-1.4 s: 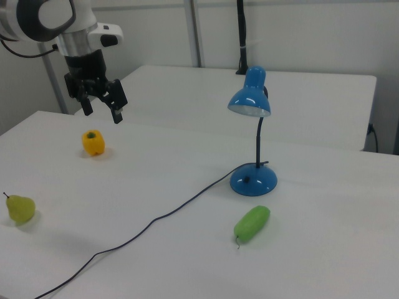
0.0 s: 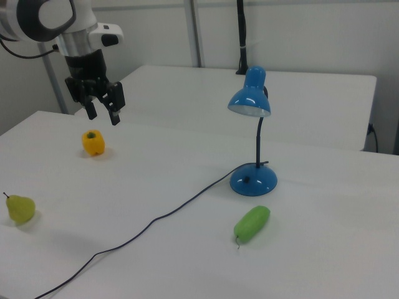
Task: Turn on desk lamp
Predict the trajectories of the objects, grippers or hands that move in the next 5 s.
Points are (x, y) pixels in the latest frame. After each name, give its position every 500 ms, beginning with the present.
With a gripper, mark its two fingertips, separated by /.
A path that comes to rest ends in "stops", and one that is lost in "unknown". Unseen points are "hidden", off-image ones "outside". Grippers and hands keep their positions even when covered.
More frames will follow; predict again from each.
gripper: (117, 123)/(95, 118) (107, 124)/(105, 123) (109, 126)/(108, 126) (139, 149)/(138, 148) (170, 163)/(170, 163) (211, 166)/(210, 166) (232, 162)/(232, 162) (247, 168)/(247, 168) (249, 173)/(249, 173) (251, 176)/(251, 176) (247, 175)/(247, 175)

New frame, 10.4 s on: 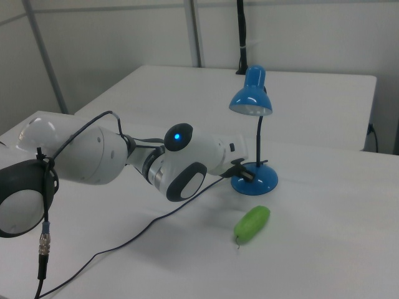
gripper: (250, 177)/(250, 177) (251, 174)/(251, 174) (251, 174)/(251, 174) (251, 175)/(251, 175) (251, 175)/(251, 175) (246, 167)/(245, 166) (210, 175)/(198, 170) (160, 166)/(132, 154) (110, 135)/(83, 122) (105, 120)/(78, 111) (122, 124)/(92, 119)

